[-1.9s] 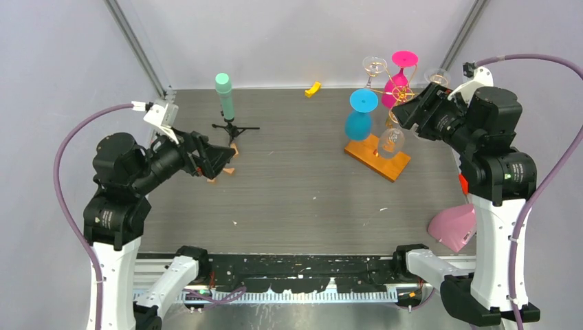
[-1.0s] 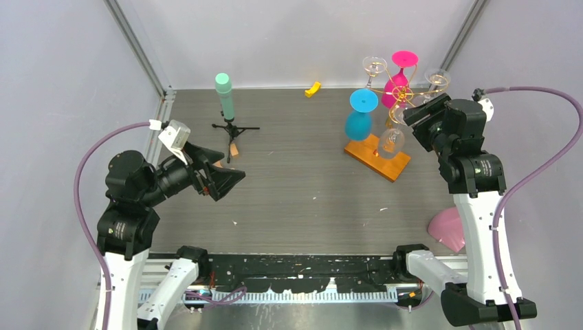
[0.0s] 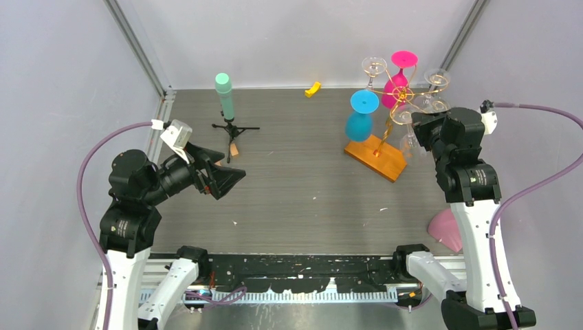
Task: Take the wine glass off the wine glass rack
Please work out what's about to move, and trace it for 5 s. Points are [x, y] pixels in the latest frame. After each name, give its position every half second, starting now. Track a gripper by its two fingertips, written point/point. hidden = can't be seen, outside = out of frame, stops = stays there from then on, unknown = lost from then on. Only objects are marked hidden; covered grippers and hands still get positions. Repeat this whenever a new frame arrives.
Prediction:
clear wine glass: [410, 139] [405, 139] [401, 139] [394, 130] [401, 126] [412, 126] [407, 143] [376, 162] [360, 157] [356, 156] [352, 155]
robot's left gripper: [225, 154]/[245, 169] [224, 153]/[244, 168] [223, 152]/[244, 166] [222, 152]/[243, 165] [222, 151]/[244, 164] [222, 151]/[244, 164] [222, 149]/[245, 155] [249, 151]/[264, 159] [306, 168]/[316, 190] [341, 147]/[351, 172] [349, 134]/[357, 152]
robot's right gripper: [417, 116]/[417, 116] [416, 119]/[416, 119] [409, 119]/[409, 119] [405, 110]/[405, 110] [414, 105]/[414, 105] [428, 109]/[428, 109] [427, 126]/[427, 126] [394, 144]/[394, 144] [378, 137]/[378, 137] [372, 135]/[372, 135] [369, 137]/[369, 137]

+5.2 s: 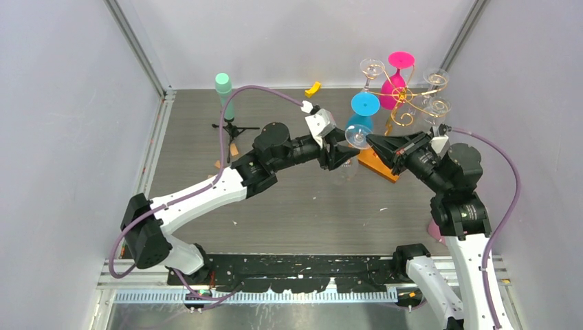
clear wine glass: [350, 155] [346, 155] [343, 157] [302, 127] [288, 111] [284, 110] [282, 111] [279, 112] [282, 113] [294, 115] [306, 121]
robot's left gripper: [352, 136]/[359, 150] [357, 145]/[359, 149] [350, 141]/[351, 142] [302, 107]/[303, 108] [279, 87]/[280, 87] [272, 85]/[273, 85] [270, 91]/[271, 90] [262, 95]/[265, 92] [253, 107]/[263, 101] [234, 146]/[255, 142] [225, 162]/[251, 162]
robot's right gripper: [368, 136]/[368, 136] [366, 134]/[366, 134] [368, 120]/[364, 143] [342, 134]/[347, 150] [315, 129]/[318, 136] [306, 130]/[304, 133] [298, 127]/[297, 129] [296, 121]/[295, 122] [296, 119]/[296, 120] [304, 113]/[305, 114] [307, 123]/[309, 124]

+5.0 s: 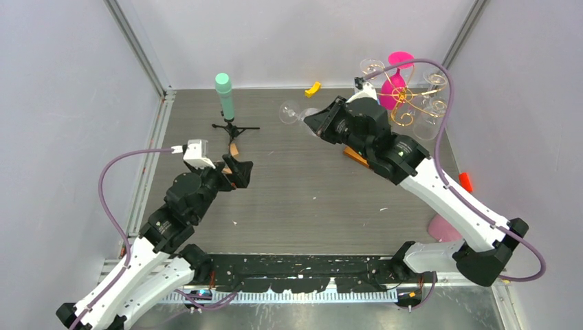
clear wine glass: [306, 119] [311, 149] [310, 158] [311, 160] [312, 162] [310, 161] [310, 156] stops
robot's left gripper: [225, 162]/[251, 161] [229, 163]/[257, 167] [234, 166]/[261, 172] [236, 168]/[262, 175] [220, 172]/[248, 175] [217, 173]/[245, 174] [225, 174]/[252, 175] [229, 176]/[256, 178] stops
robot's right gripper: [307, 121]/[309, 121] [305, 147]/[308, 147] [303, 156]/[306, 157] [307, 163]/[309, 163] [306, 164]/[308, 165] [301, 160]/[304, 160] [297, 147]/[308, 148] [292, 130]/[309, 132] [319, 113]/[343, 119] [365, 116]/[387, 128] [387, 113]/[412, 127]

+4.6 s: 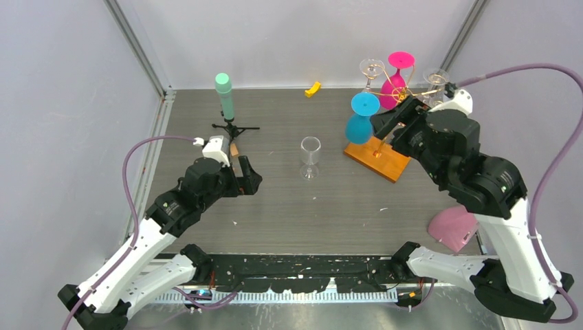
blue wine glass: [362, 119] [362, 119] [362, 119] [362, 119] [362, 119] [362, 118] [363, 111] [364, 105] [366, 100] [373, 101] [376, 105]
robot's left gripper: [234, 178]/[260, 177] [231, 174]/[258, 174] [232, 166]/[259, 167] stops
robot's right gripper: [374, 117]/[395, 130] [384, 112]/[409, 126] [363, 118]/[382, 133] [361, 111]/[374, 129] [363, 113]/[368, 124] [366, 110]/[369, 119] [365, 110]/[365, 110] [365, 101]/[365, 101] [366, 91]/[366, 91] [376, 93]/[376, 93] [380, 100]/[380, 100]

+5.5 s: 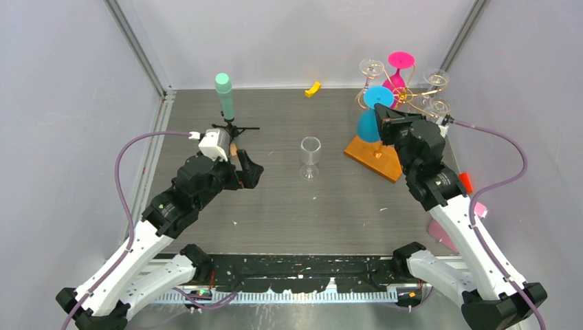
blue wine glass: [373, 115] [362, 121] [344, 114] [325, 105] [309, 107] [298, 117] [283, 120] [266, 132] [247, 159] [265, 161] [265, 162]
robot's left gripper: [235, 166]/[262, 166] [236, 166]/[262, 167] [246, 162]/[272, 163] [272, 141]/[282, 134] [286, 130]/[286, 121] [283, 122]/[280, 118] [271, 122]/[271, 122] [252, 131]/[253, 131] [255, 155]/[256, 155] [277, 158]/[277, 159] [273, 157]/[283, 160]
robot's right gripper: [377, 107]/[377, 107] [367, 114]/[367, 114] [350, 119]/[350, 119] [343, 107]/[343, 107] [335, 112]/[335, 112] [328, 116]/[328, 116] [333, 113]/[330, 115] [333, 116]/[330, 132] [339, 128]/[348, 141] [350, 134]/[362, 146] [355, 131]/[369, 141]

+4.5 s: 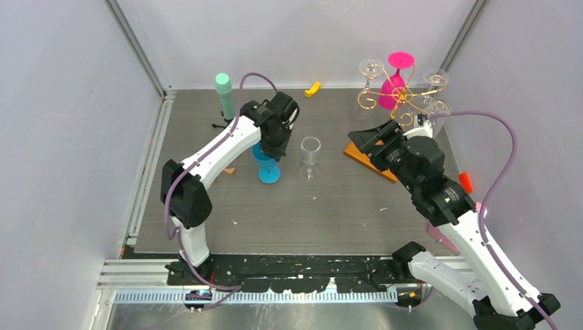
robot's left gripper: [277, 159]/[278, 159] [273, 157]/[283, 160] [250, 138]/[278, 147] [234, 153]/[262, 164] [231, 160]/[259, 170] [231, 162]/[259, 173] [233, 163]/[260, 174] [235, 164]/[262, 175] [236, 165]/[263, 175] stops
robot's right gripper: [351, 134]/[363, 146] [355, 130]/[369, 141] [386, 109]/[408, 122] [434, 95]/[470, 114] [452, 89]/[485, 109] [456, 94]/[476, 118] [449, 99]/[461, 124] [441, 102]/[446, 124] [443, 108]/[446, 120] [445, 108]/[449, 116] [446, 105]/[447, 109]

